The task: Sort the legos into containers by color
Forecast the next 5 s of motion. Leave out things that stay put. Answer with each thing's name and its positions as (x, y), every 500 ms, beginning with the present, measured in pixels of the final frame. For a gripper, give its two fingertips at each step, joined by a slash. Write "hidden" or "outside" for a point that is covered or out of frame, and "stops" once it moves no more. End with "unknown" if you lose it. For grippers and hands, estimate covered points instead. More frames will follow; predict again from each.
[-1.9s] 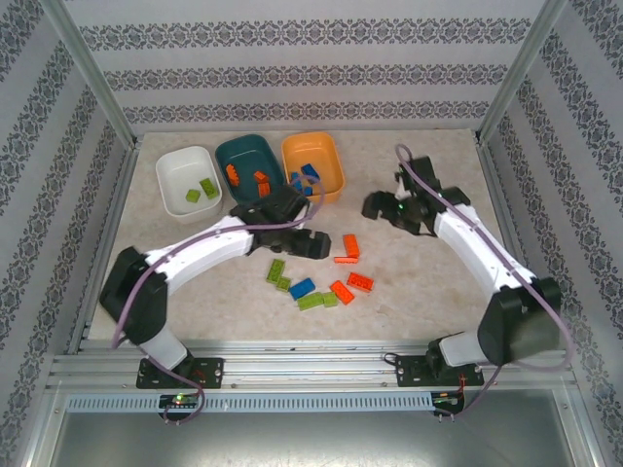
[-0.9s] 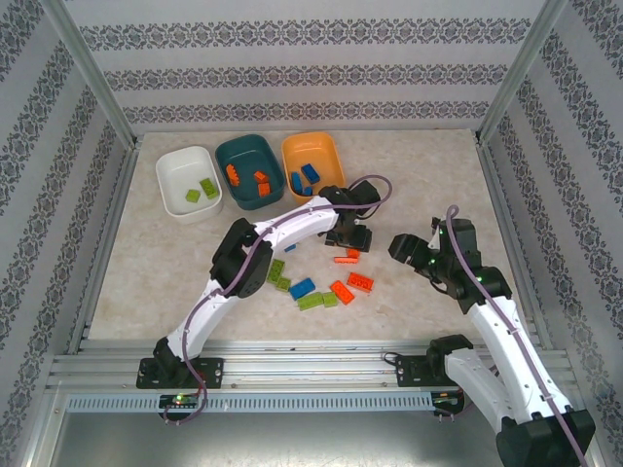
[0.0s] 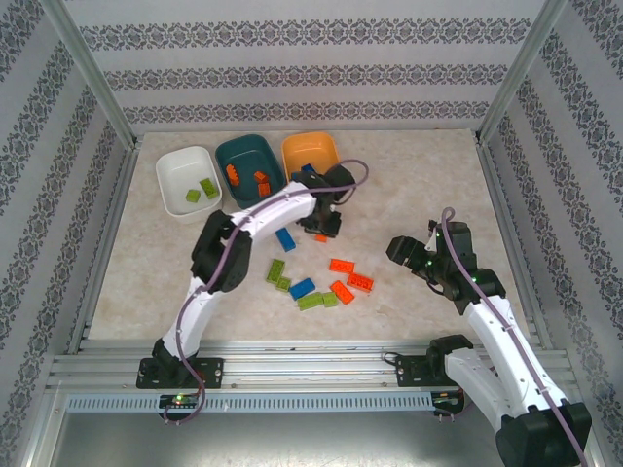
orange lego brick: (321, 232) hidden (248, 166) (243, 179) hidden (243, 179) stops
orange lego brick: (342, 266) (342, 266) (342, 266) (342, 266) (342, 266) (342, 266) (343, 264) (345, 259) (336, 241) (322, 218) hidden
robot's left gripper: (317, 231)/(327, 233) (258, 173)/(268, 173) (243, 166)/(252, 166) (236, 172)/(253, 171) (295, 203)/(315, 219) (330, 249)/(333, 273) (334, 251)/(335, 273) (340, 253)/(340, 267) (337, 252)/(338, 257) (281, 183)/(286, 187) (245, 171)/(251, 173)
robot's right gripper: (392, 247)/(412, 259) (377, 261)/(398, 271) (364, 266)/(387, 273) (363, 278)/(389, 285) (385, 272)/(411, 283) (386, 275)/(411, 287) (389, 273)/(413, 286) (389, 272)/(413, 286) (388, 271)/(411, 285) (352, 269)/(376, 275) (282, 243)/(305, 236)

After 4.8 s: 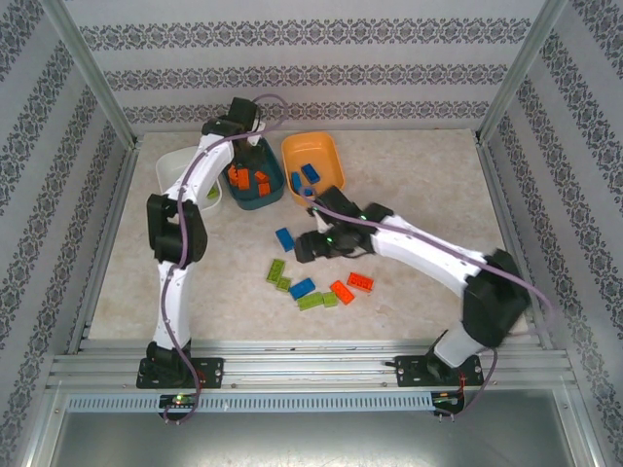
blue lego brick: (285, 239) (285, 239) (285, 239) (287, 238) (302, 207) (312, 166) (312, 165) (315, 168) stops
robot's left gripper: (247, 161)/(253, 163) (241, 176)/(253, 178) (236, 162)/(255, 163) (199, 161)/(226, 163) (220, 225)/(243, 229) (276, 269)/(297, 285) (316, 292)/(336, 316) (337, 290)/(357, 315) (335, 281)/(356, 306) (332, 281)/(351, 303) (331, 279)/(345, 295)
robot's right gripper: (302, 254)/(327, 249) (274, 241)/(295, 233) (277, 243)/(293, 235) (284, 240)/(293, 236) (296, 207)/(305, 205) (309, 158)/(316, 160) (308, 159)/(315, 162) (301, 156)/(317, 162) (300, 156)/(316, 164) (320, 136)/(339, 146) (366, 171)/(386, 182)

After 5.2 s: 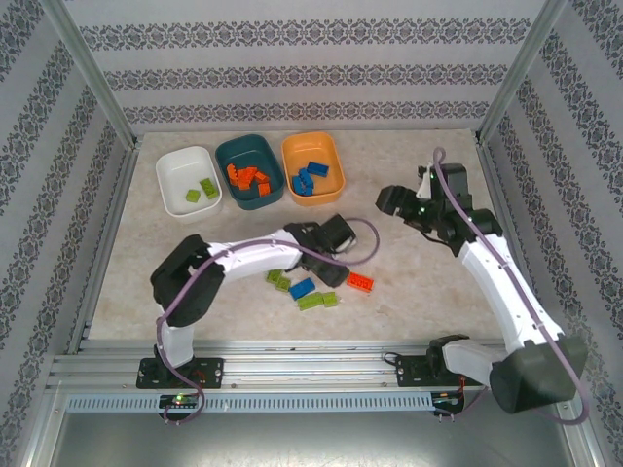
orange lego brick: (360, 282) (360, 282) (360, 282) (356, 282) (346, 283) (334, 283) (329, 276) (324, 269) (323, 264) stops
robot's left gripper: (322, 261)/(337, 275) (263, 175)/(284, 181) (244, 170)/(264, 173) (240, 172)/(265, 175) (263, 197)/(290, 205) (303, 252)/(325, 267) (330, 272)/(345, 289) (328, 268)/(337, 276) (286, 164)/(298, 169) (250, 152)/(263, 154) (250, 149)/(263, 151)
robot's right gripper: (381, 199)/(403, 210) (378, 250)/(403, 260) (359, 275)/(388, 279) (345, 274)/(372, 279) (319, 264)/(344, 272) (375, 244)/(398, 259) (393, 254)/(416, 271) (390, 254)/(413, 270) (360, 262)/(385, 273) (335, 267)/(361, 272) (334, 273)/(362, 276)

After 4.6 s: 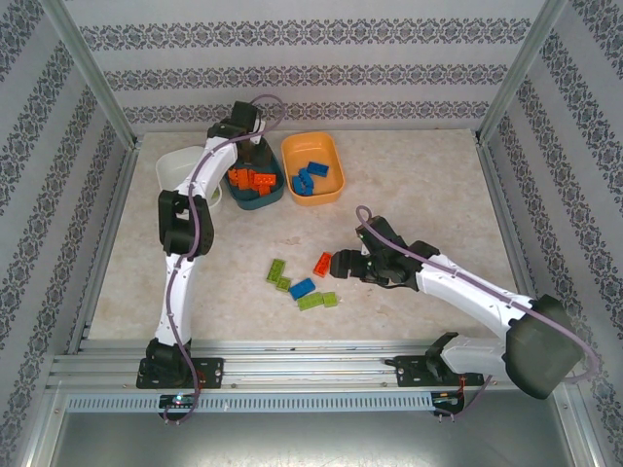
orange lego brick: (323, 264) (323, 264) (323, 264) (323, 264) (323, 265) (303, 231) hidden hidden (241, 160) stops
robot's left gripper: (249, 157)/(262, 160) (250, 147)/(263, 149) (247, 150)/(266, 153) (256, 182)/(276, 186) (245, 166)/(267, 170) (235, 167)/(257, 169) (213, 163)/(237, 161) (216, 163)/(240, 161) (250, 212)/(277, 213) (241, 238)/(271, 240) (240, 242)/(271, 243)
robot's right gripper: (335, 268)/(361, 272) (334, 273)/(362, 276) (333, 273)/(360, 276) (327, 273)/(355, 277) (313, 267)/(333, 269) (310, 251)/(318, 251) (258, 162)/(273, 164) (283, 191)/(305, 192) (322, 292)/(345, 285) (323, 300)/(343, 294) (327, 296)/(337, 293)

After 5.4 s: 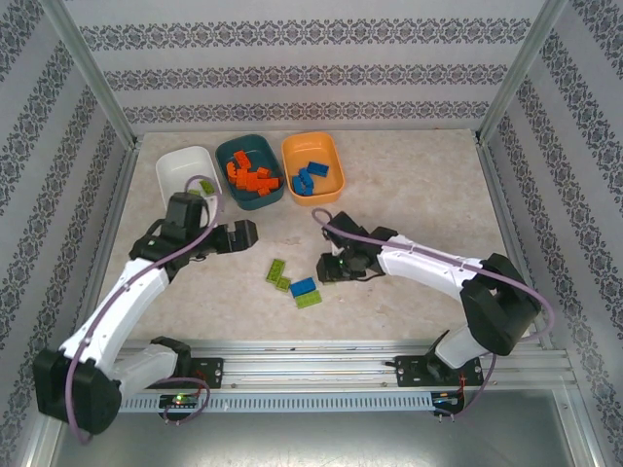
small green lego brick: (328, 278) (250, 212) (210, 200) (201, 204) (192, 208) (187, 210) stops
long green lego brick: (275, 270) (275, 270) (275, 270) (275, 270) (275, 270) (275, 270) (275, 270) (274, 270) (259, 254) (213, 194) (194, 178)
robot's left gripper: (224, 237)/(254, 232) (209, 237)/(235, 227) (205, 236)/(232, 226) (207, 242)/(234, 234) (241, 263)/(272, 266) (266, 260)/(291, 267) (270, 263)/(290, 270) (274, 263)/(285, 267) (263, 253)/(273, 256) (202, 178)/(212, 177) (187, 165)/(196, 163)
robot's right gripper: (323, 275)/(333, 275) (249, 208)/(255, 212) (206, 160)/(215, 171) (227, 183)/(239, 194) (303, 213)/(324, 218) (338, 264)/(360, 267) (341, 270)/(363, 273) (340, 270)/(363, 273) (340, 270)/(363, 273) (334, 271)/(357, 273) (332, 276)/(356, 277)

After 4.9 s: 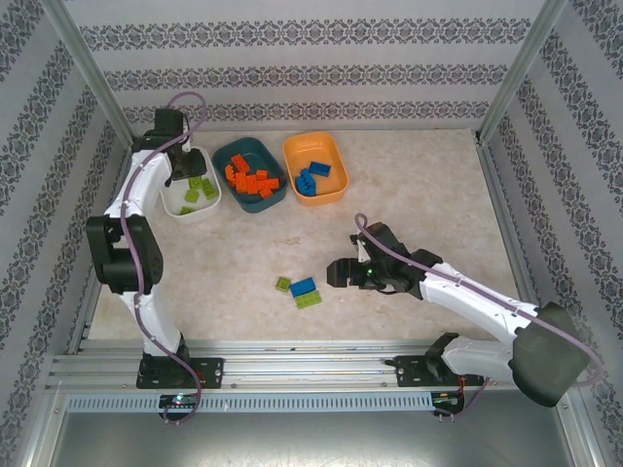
robot's left gripper: (188, 170)/(198, 169) (187, 164)/(197, 162) (180, 166)/(196, 164) (174, 161)/(197, 156) (203, 156)/(238, 152) (244, 243)/(276, 247) (253, 273)/(283, 274) (247, 286)/(278, 282) (235, 282)/(264, 273) (230, 281)/(257, 270) (232, 282)/(257, 270)
robot's right gripper: (330, 277)/(354, 278) (335, 277)/(361, 278) (337, 283)/(364, 285) (332, 288)/(363, 288) (334, 282)/(365, 283) (343, 284)/(373, 286) (344, 307)/(375, 307) (326, 311)/(356, 306) (290, 303)/(319, 292) (284, 296)/(311, 284) (295, 289)/(322, 277)

